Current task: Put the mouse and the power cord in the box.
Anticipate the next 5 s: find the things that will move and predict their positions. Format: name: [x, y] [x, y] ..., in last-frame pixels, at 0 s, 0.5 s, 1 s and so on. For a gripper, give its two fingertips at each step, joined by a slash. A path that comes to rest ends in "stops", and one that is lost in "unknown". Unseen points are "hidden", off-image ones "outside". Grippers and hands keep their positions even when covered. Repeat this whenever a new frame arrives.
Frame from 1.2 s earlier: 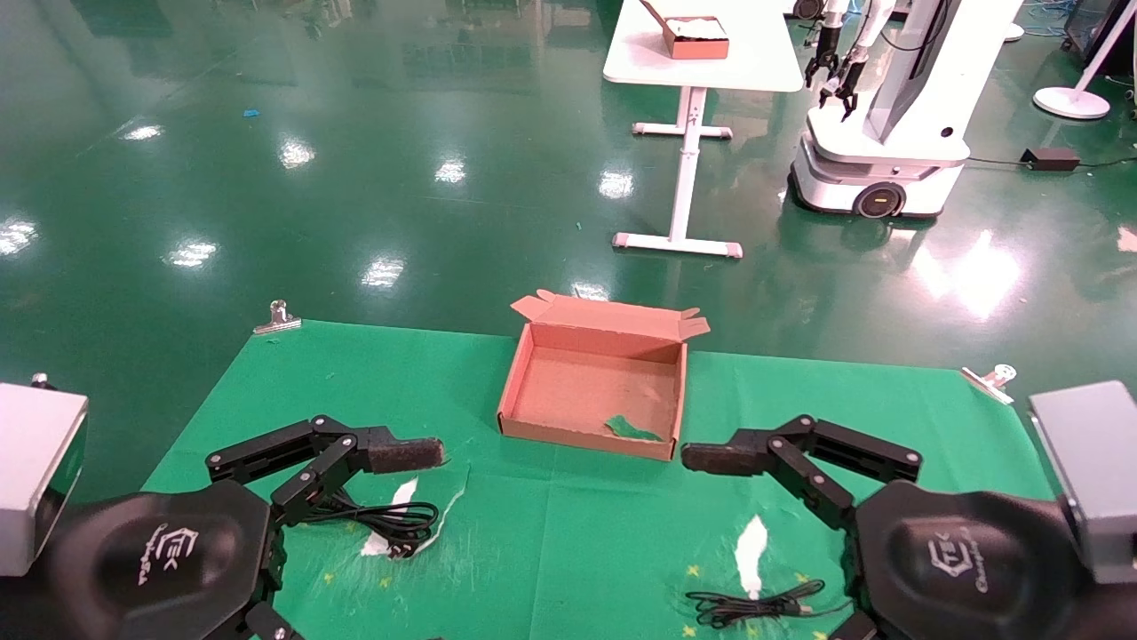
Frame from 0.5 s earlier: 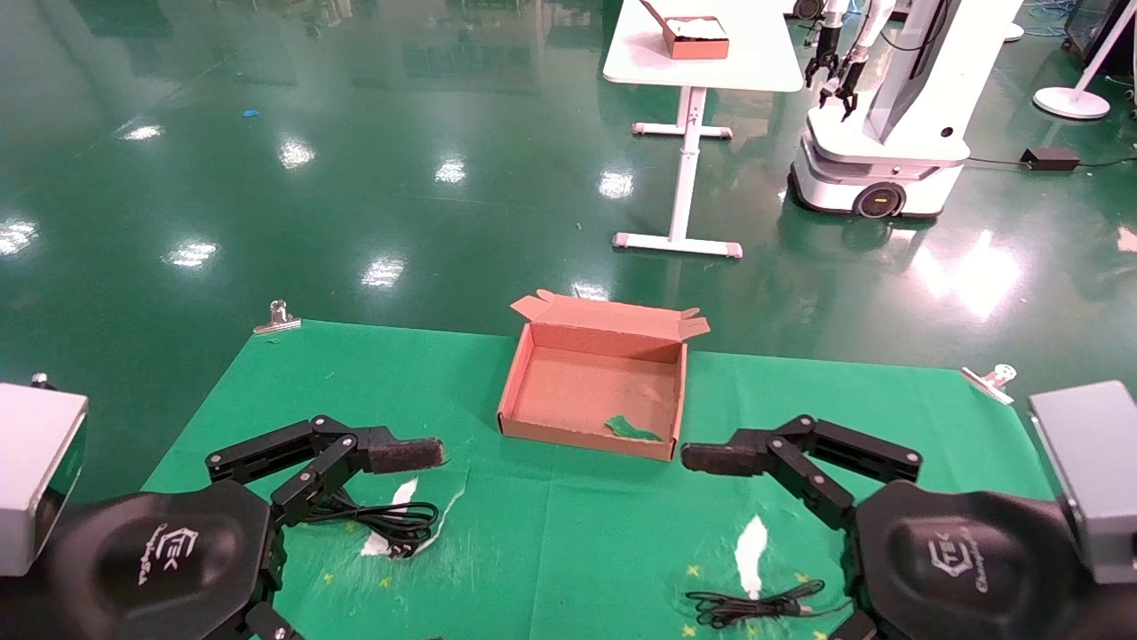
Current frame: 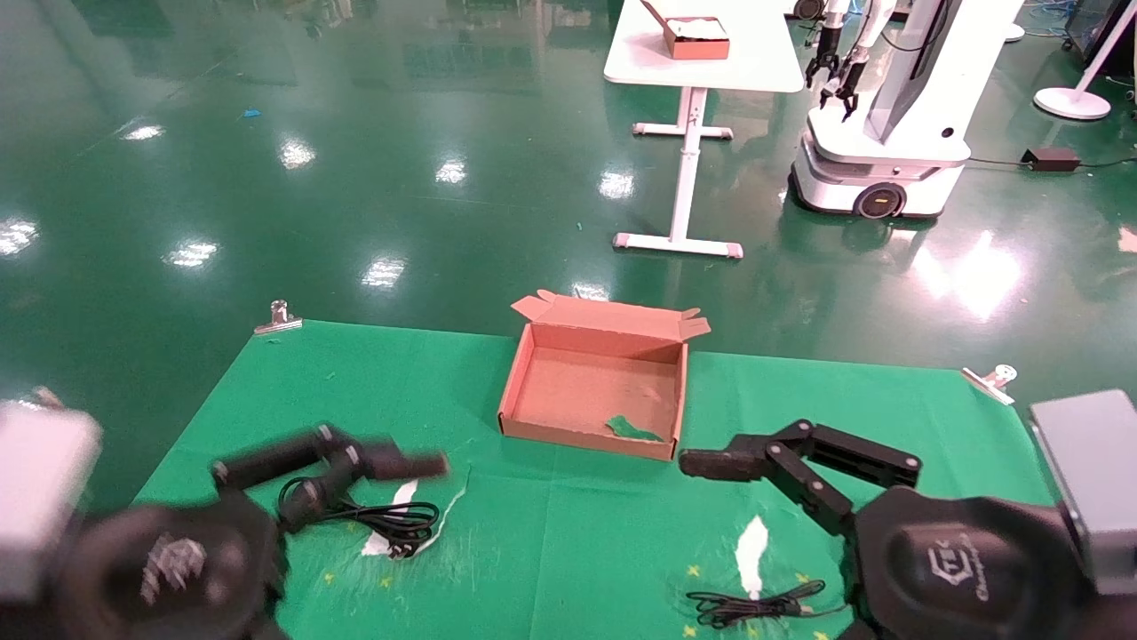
black wired mouse: [883, 544] [883, 544] [883, 544] [883, 544] [883, 544] [883, 544] [876, 549] [868, 555] [797, 485] [649, 347] [596, 387]
bundled black power cord: [370, 521] [370, 521] [370, 521] [370, 521] [370, 521] [370, 521] [371, 520] [372, 520] [407, 422] [479, 225] [492, 228]
robot's left gripper: outside/[447, 518] [399, 594]/[414, 505] [359, 554]/[381, 484] [351, 546]/[373, 479] [341, 543]/[365, 478] [342, 541]/[365, 481] [350, 531]/[365, 491] [357, 519]/[362, 504] [373, 454]/[372, 444] [493, 231]/[488, 224] [466, 251]/[462, 242]
robot's right gripper: [705, 621]/[712, 476] [773, 633]/[772, 534] outside/[792, 560] [788, 622]/[769, 545] [781, 613]/[764, 538] [777, 608]/[762, 542] [769, 596]/[760, 557] [766, 578]/[764, 565] [788, 432]/[788, 425] [659, 305]/[661, 299] [604, 356]/[606, 350]

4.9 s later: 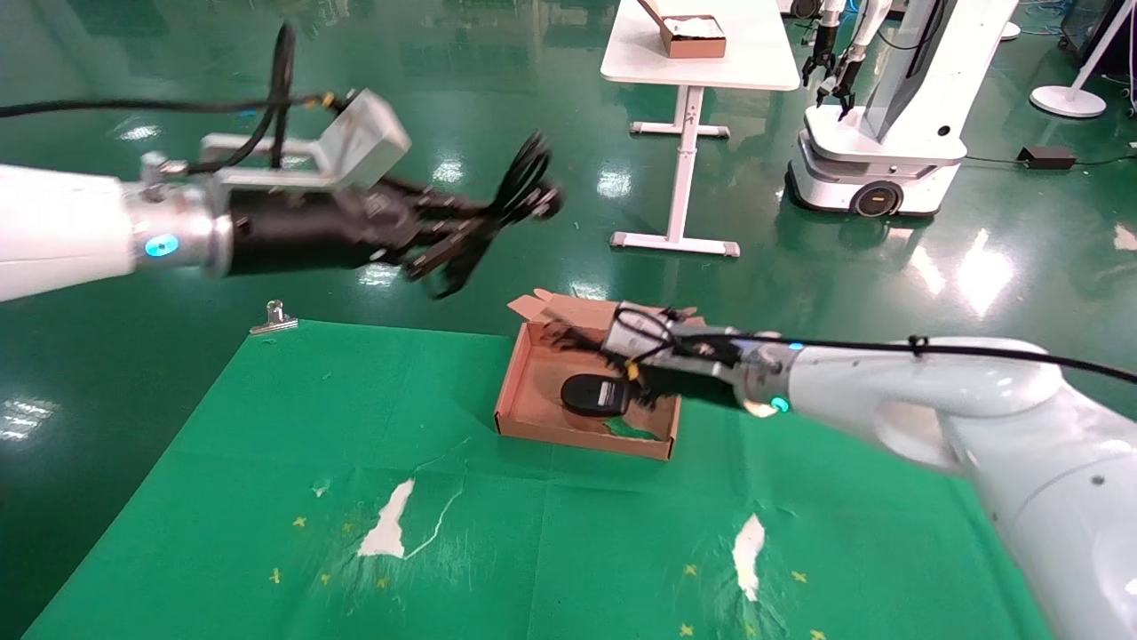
black wired mouse: [593, 386] [607, 391] stops
bundled black power cord: [490, 215] [496, 277] [540, 324] [641, 347] [627, 425] stops
robot's left gripper: [482, 235]/[478, 226] [453, 297]/[450, 288] [559, 311]/[557, 302] [634, 350]/[632, 341] [628, 354]/[624, 335] [614, 373]/[598, 326] [574, 400]/[545, 328] [518, 455]/[489, 360] [446, 592]/[438, 449] outside/[421, 495] outside/[425, 482]
robot's right gripper: [608, 350]/[610, 344] [623, 322]/[629, 312] [737, 195]/[756, 161] [789, 194]/[817, 117] [786, 200]/[821, 113] [759, 237]/[797, 151] [732, 301]/[770, 212] [709, 409]/[739, 305] [694, 582]/[706, 437] [693, 626]/[700, 468] [694, 616]/[702, 461]

